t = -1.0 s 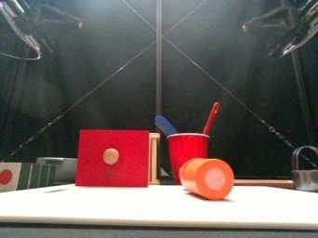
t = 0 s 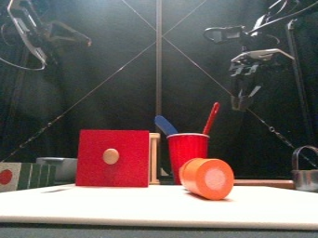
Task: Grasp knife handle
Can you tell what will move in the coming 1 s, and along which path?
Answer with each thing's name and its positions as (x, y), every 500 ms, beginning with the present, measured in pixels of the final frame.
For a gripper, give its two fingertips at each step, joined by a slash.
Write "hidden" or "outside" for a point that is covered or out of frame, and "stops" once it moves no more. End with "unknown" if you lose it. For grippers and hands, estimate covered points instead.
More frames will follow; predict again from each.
left gripper: (90, 44)/(57, 65) (89, 49)/(54, 69) (89, 53)/(53, 73)
right gripper: (234, 109)/(242, 110) (207, 110)/(225, 121) (207, 119)/(213, 123)

